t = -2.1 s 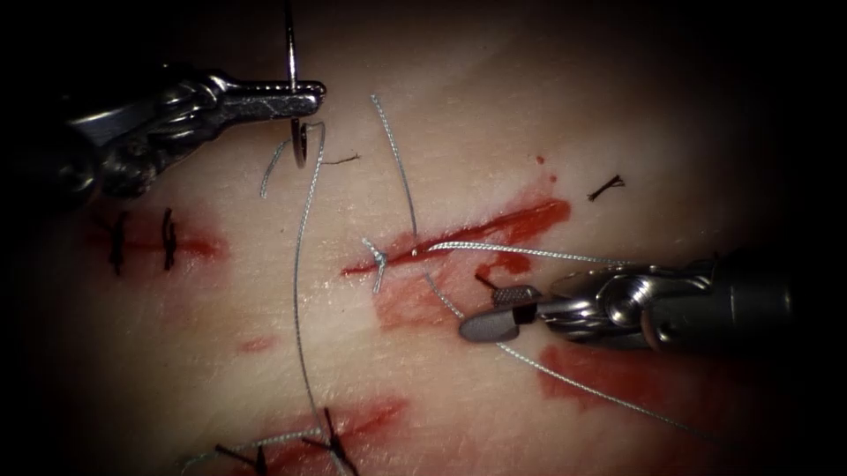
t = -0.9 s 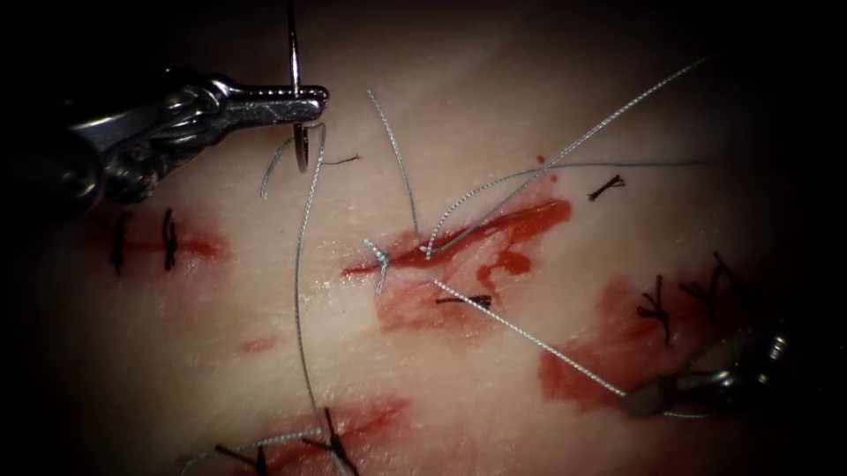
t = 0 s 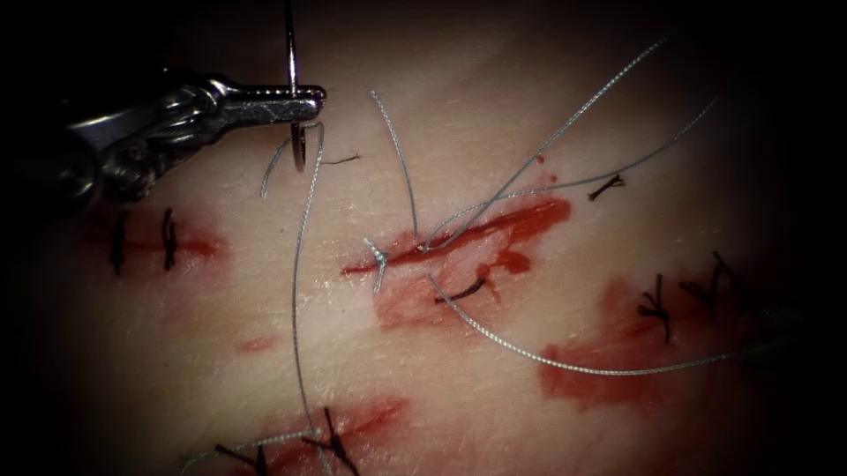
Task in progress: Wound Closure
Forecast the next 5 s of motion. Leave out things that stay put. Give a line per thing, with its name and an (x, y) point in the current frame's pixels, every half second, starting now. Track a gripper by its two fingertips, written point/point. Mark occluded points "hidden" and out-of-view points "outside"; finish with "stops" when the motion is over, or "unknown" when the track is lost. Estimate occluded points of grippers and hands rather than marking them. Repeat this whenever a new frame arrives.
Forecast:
long pale blue suture thread: (474, 246) (474, 246) (475, 246) (475, 243) (467, 238) (455, 243) (454, 246) (453, 247) (447, 252) (439, 258) (438, 261)
small black suture scrap: (462, 291) (462, 291) (462, 296) (462, 299) (463, 292) (470, 296) (476, 300) stops
right gripper: outside (579, 261)/(550, 305) (482, 306)/(462, 337) (542, 327)/(538, 335) (692, 344)/(688, 353) outside outside (542, 300)/(515, 349) (539, 339)/(526, 367) (601, 366)/(596, 376) outside

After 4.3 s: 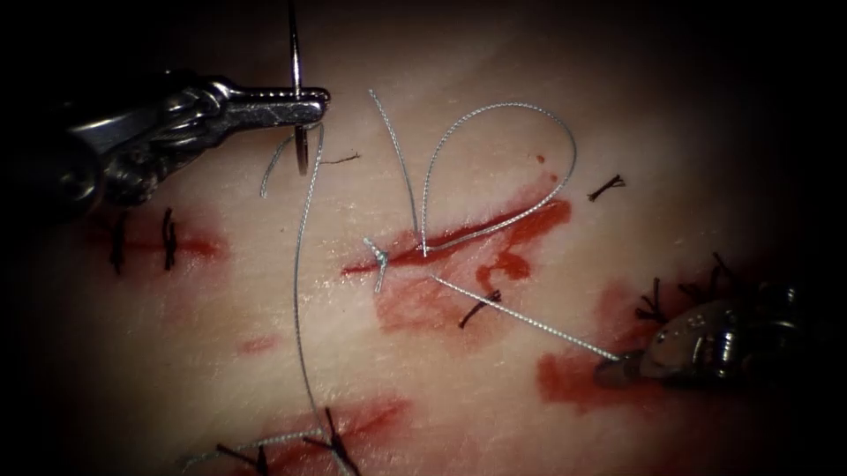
curved metal needle: (298, 93) (298, 93) (298, 93) (298, 93) (299, 94) (299, 95) (299, 95) (299, 95) (298, 95) (225, 226) (228, 321)
long pale blue suture thread: (439, 257) (439, 260) (438, 264) (437, 267) (437, 271) (437, 271) (437, 270) (439, 270) (437, 279) (414, 273) (410, 274)
left gripper: (330, 95)/(324, 111) (330, 96)/(324, 111) (330, 96)/(324, 112) (330, 97)/(324, 112) (330, 98)/(324, 114) (330, 99)/(324, 115) (330, 99)/(324, 115) (330, 99)/(324, 115) (330, 98)/(324, 114) (228, 212)/(222, 245) (150, 137)/(127, 241)

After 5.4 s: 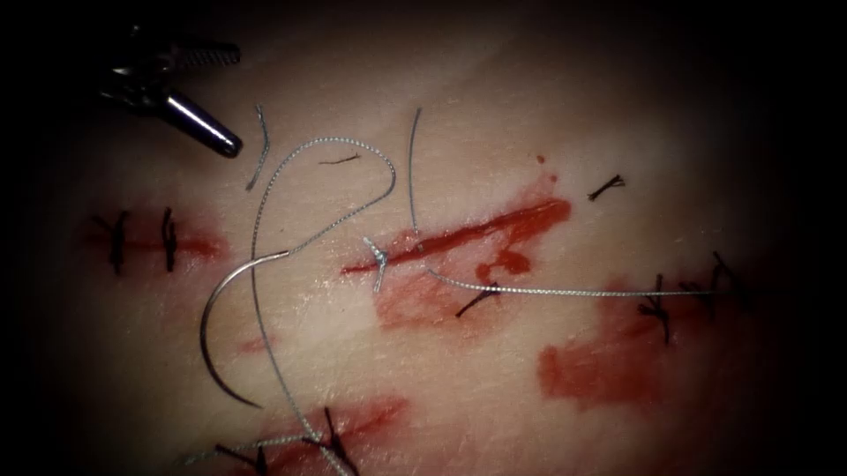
long pale blue suture thread: (410, 274) (410, 274) (410, 274) (410, 274) (410, 274) (410, 274) (410, 274) (412, 276) (417, 282) (422, 287) (413, 284)
small black suture scrap: (478, 300) (476, 299) (476, 299) (476, 299) (476, 299) (476, 299) (476, 299) (476, 300) (474, 302) (472, 305) (479, 333)
left gripper: (238, 54)/(238, 151) (619, 181)/(622, 276) (700, 197)/(700, 285) (781, 212)/(779, 293) (815, 221)/(808, 295) (817, 226)/(805, 294) (807, 250)/(796, 293) (774, 280)/(768, 289) (729, 272)/(723, 281) (684, 265)/(679, 273) (537, 272)/(533, 281)

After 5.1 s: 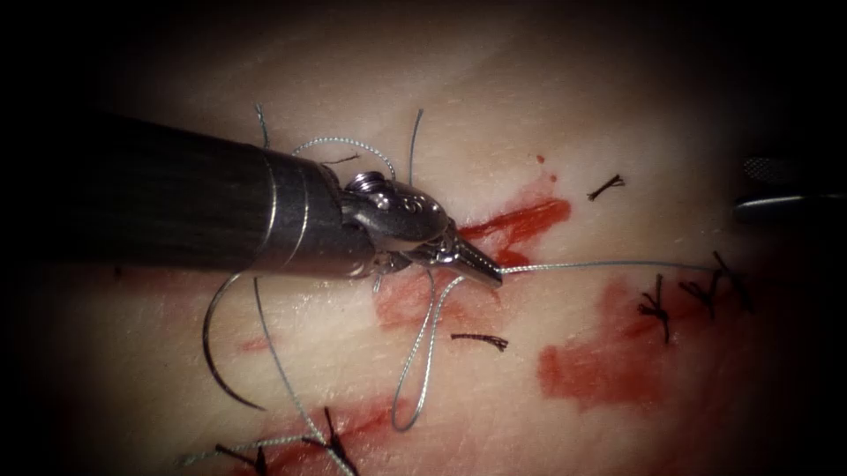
long pale blue suture thread: (410, 283) (402, 258) (400, 230) (409, 229) (414, 233) (419, 236) stops
left gripper: (503, 274)/(499, 283) (398, 175)/(396, 186) (380, 87)/(380, 98) (413, 99)/(413, 110) (432, 113)/(432, 124) (444, 123)/(444, 133) stops
right gripper: (744, 167)/(735, 212) (670, 115)/(652, 165) (585, 205)/(580, 217) (532, 202)/(528, 214) (481, 238)/(478, 248) (461, 239)/(458, 248) (476, 292)/(476, 301) (481, 295)/(484, 303) (476, 269)/(479, 276) (468, 244)/(470, 251) (444, 189)/(445, 195)

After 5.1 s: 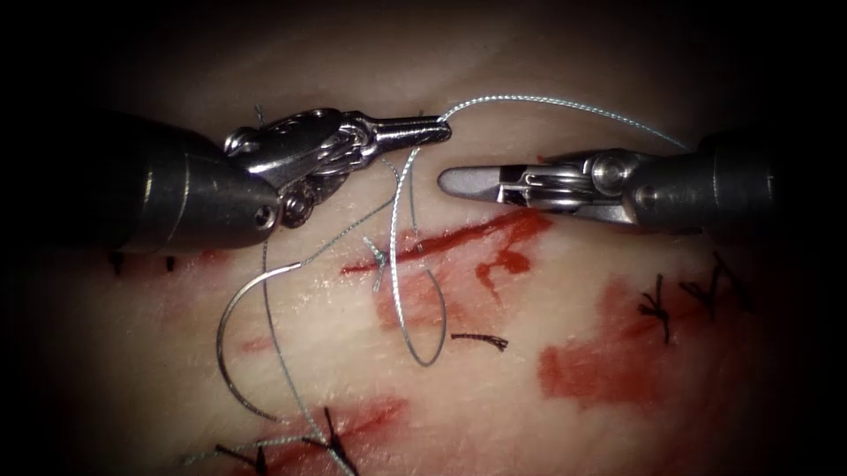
left gripper: (449, 124)/(449, 135) (478, 122)/(478, 132) (475, 125)/(475, 136) (454, 146)/(455, 156) (451, 164)/(452, 175) (461, 175)/(462, 186) (473, 185)/(473, 196) (465, 174)/(466, 186) (433, 158)/(435, 169) (417, 166)/(420, 176) (412, 166)/(414, 177)
right gripper: (439, 178)/(439, 184) (431, 188)/(426, 197) (395, 258)/(393, 269) (376, 235)/(371, 245) (390, 192)/(383, 201) (425, 172)/(417, 181) (448, 164)/(441, 174) (410, 220)/(406, 230) (371, 244)/(368, 254) (380, 204)/(374, 214) (399, 192)/(392, 203)

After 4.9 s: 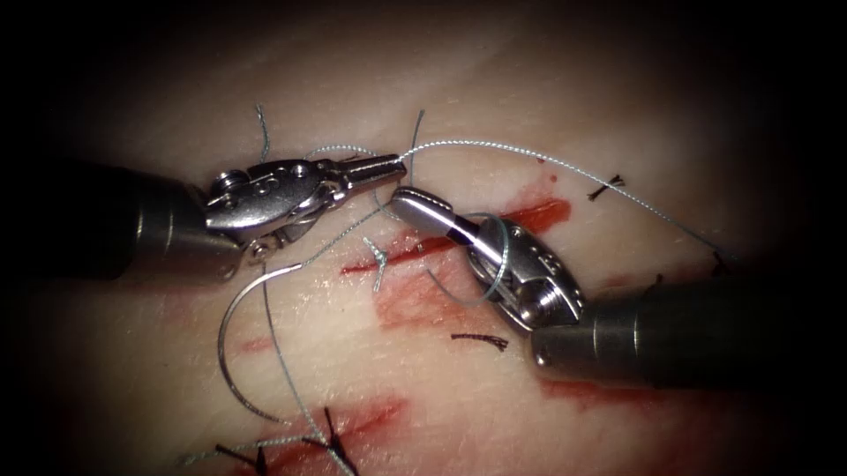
left gripper: (402, 161)/(405, 172) (450, 185)/(451, 196) (452, 189)/(454, 200) (424, 180)/(427, 191) (421, 184)/(424, 195) (414, 184)/(417, 194) (423, 186)/(425, 197) (422, 171)/(425, 181) (423, 174)/(426, 184) (422, 185)/(423, 196) (420, 198)/(420, 209)
right gripper: (398, 190)/(392, 201) (402, 200)/(396, 209) (384, 213)/(378, 222) (352, 228)/(346, 238) (359, 192)/(351, 200) (372, 181)/(363, 189) (429, 145)/(416, 149) (445, 151)/(431, 153) (433, 158)/(419, 163) stops

